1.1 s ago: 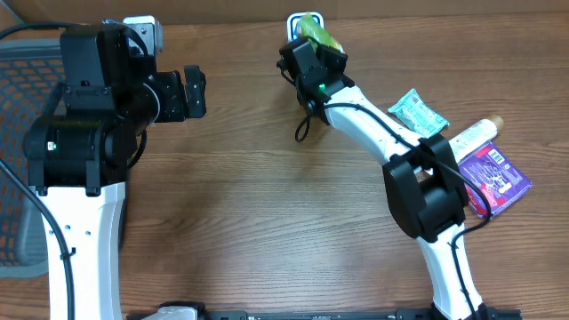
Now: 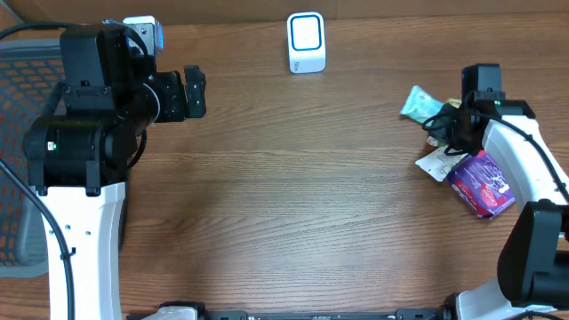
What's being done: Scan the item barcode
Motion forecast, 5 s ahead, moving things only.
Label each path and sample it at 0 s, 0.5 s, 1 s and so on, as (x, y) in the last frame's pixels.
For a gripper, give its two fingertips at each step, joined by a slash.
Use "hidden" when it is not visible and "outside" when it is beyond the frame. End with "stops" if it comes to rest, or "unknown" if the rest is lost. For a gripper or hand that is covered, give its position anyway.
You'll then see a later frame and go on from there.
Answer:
left gripper: (191, 68)/(201, 75) (191, 68)/(201, 75) (191, 68)/(201, 75) (191, 68)/(201, 75) (191, 68)/(201, 75) (191, 68)/(201, 75) (191, 68)/(201, 75) (173, 91)/(204, 100) (147, 124)/(208, 134) (161, 167)/(222, 178) (177, 180)/(233, 193)
right gripper: (439, 123)/(453, 132) (453, 129)/(474, 150) (483, 142)/(513, 171) (482, 140)/(539, 152) (446, 162)/(502, 161) (427, 175)/(478, 174) stops

